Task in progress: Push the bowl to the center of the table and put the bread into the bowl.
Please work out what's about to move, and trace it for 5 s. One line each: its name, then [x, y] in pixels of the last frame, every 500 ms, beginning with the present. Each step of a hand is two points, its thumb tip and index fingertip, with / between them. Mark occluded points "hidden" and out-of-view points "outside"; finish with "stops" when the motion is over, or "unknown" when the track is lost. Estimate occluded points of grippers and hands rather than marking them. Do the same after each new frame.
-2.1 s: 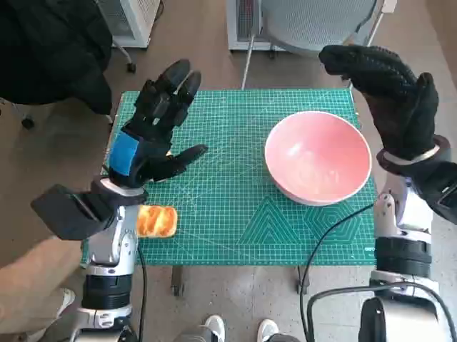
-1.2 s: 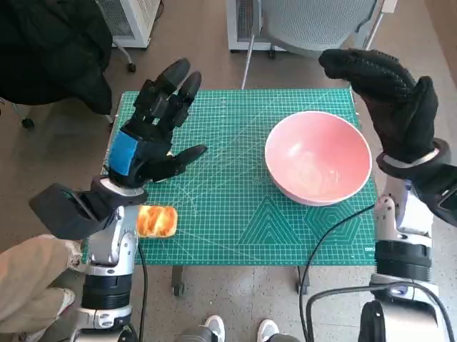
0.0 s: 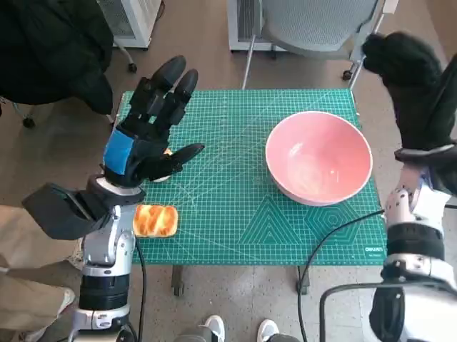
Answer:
pink bowl: [318, 158] [318, 158] [318, 158] [318, 158] [318, 158] [320, 156] [318, 155] [302, 155] [292, 157] [282, 161] [270, 167]
left robot hand: [203, 146]/[194, 71] [200, 148]/[191, 73] [197, 151]/[187, 75] [194, 152]/[182, 76] [191, 153]/[178, 76] [187, 155]/[173, 77] [184, 155]/[169, 78] [181, 153]/[167, 77] [177, 153]/[163, 78] [174, 154]/[161, 80] [173, 155]/[159, 82]
right robot hand: [456, 56]/[366, 44] [443, 64]/[377, 57] [430, 74]/[385, 71] [418, 89]/[379, 88] [416, 96]/[378, 97] [417, 106]/[380, 107] [416, 108]/[379, 108] [393, 110]/[358, 110] [381, 107]/[347, 108] [367, 105]/[333, 106] [351, 102]/[318, 104]

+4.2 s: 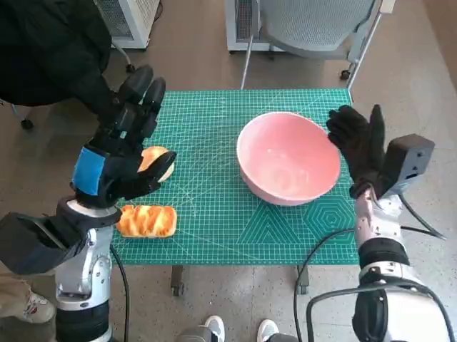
pink bowl: [288, 158] [277, 164] [266, 169] [254, 175] stops
left robot hand: [175, 153]/[161, 79] [174, 155]/[160, 81] [173, 156]/[159, 82] [171, 157]/[157, 84] [168, 157]/[154, 85] [168, 156]/[152, 85] [167, 155]/[151, 84] [159, 177]/[151, 98] [150, 198]/[150, 113] [147, 223]/[155, 135] [151, 248]/[170, 164]
right robot hand: [376, 106]/[343, 108] [361, 104]/[327, 105] [345, 101]/[312, 103] [329, 98]/[296, 100] [326, 93]/[292, 96] [341, 71]/[299, 71] [363, 58]/[311, 53] [374, 60]/[307, 51] [385, 62]/[303, 49] [389, 64]/[299, 50] [386, 66]/[298, 54]

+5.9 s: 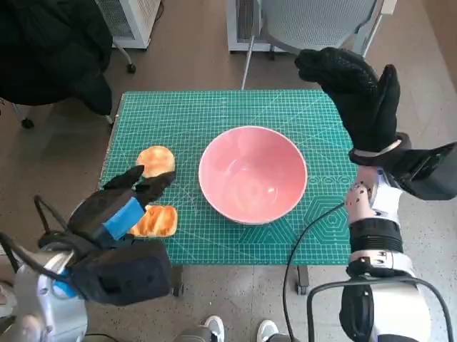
rectangular bread loaf: [147, 221] [147, 221] [147, 221] [147, 221] [147, 221] [147, 221] [147, 218] [147, 209] [147, 201] [154, 188] [172, 169]
left robot hand: [149, 247]/[174, 174] [146, 246]/[171, 180] [145, 244]/[166, 185] [145, 242]/[160, 190] [146, 241]/[160, 195] [146, 239]/[161, 200] [146, 235]/[161, 200] [144, 228]/[162, 190] [142, 221]/[162, 180] [149, 209]/[171, 166] [167, 190]/[190, 146]
right robot hand: [390, 67]/[300, 55] [391, 66]/[300, 55] [392, 65]/[300, 53] [396, 65]/[301, 52] [398, 66]/[301, 53] [401, 68]/[301, 54] [401, 69]/[300, 56] [399, 71]/[299, 58] stops

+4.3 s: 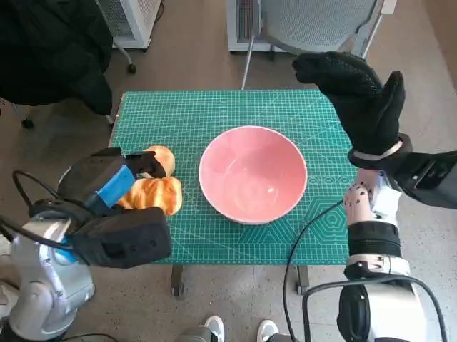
rectangular bread loaf: [146, 196] [165, 177] [184, 157] [207, 139] [242, 133] [249, 150] [240, 173] [245, 174] [249, 177] [252, 188] [249, 194]
left robot hand: [141, 217]/[163, 174] [160, 198]/[182, 154] [178, 179]/[202, 134] [202, 161]/[227, 115] [238, 153]/[261, 113] [255, 153]/[279, 116] [258, 153]/[290, 110] [259, 154]/[292, 112] [259, 154]/[293, 114] [247, 149]/[281, 96] [206, 140]/[240, 73]
right robot hand: [396, 73]/[296, 61] [399, 74]/[298, 60] [402, 74]/[300, 60] [405, 76]/[303, 61] [409, 84]/[308, 65] [415, 89]/[313, 67] [415, 90]/[313, 67] [414, 90]/[313, 67] [413, 90]/[313, 68] [413, 90]/[313, 69] [415, 81]/[314, 62]

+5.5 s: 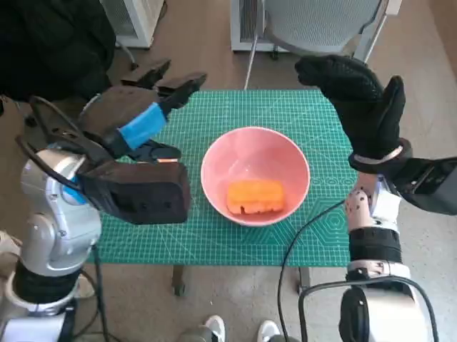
left robot hand: [180, 153]/[206, 76] [169, 160]/[189, 81] [162, 164]/[176, 86] [158, 164]/[173, 94] [155, 167]/[170, 104] [153, 170]/[168, 114] [150, 174]/[167, 121] [148, 178]/[166, 129] [147, 180]/[166, 135] [147, 179]/[167, 141] [147, 179]/[169, 146]

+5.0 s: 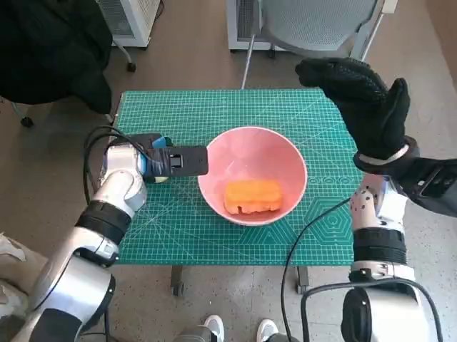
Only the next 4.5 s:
round bread bun: [155, 166] [155, 172] [155, 173] [155, 174] [155, 174] [159, 178] [163, 182] [167, 186] [170, 187] hidden
left robot hand: [147, 179]/[169, 146] [146, 177]/[169, 151] [146, 177]/[169, 151] [147, 177]/[169, 151] [147, 176]/[169, 150] [146, 171]/[166, 144] [145, 166]/[164, 138] [145, 162]/[163, 134] [149, 163]/[169, 136] [155, 177]/[179, 138]

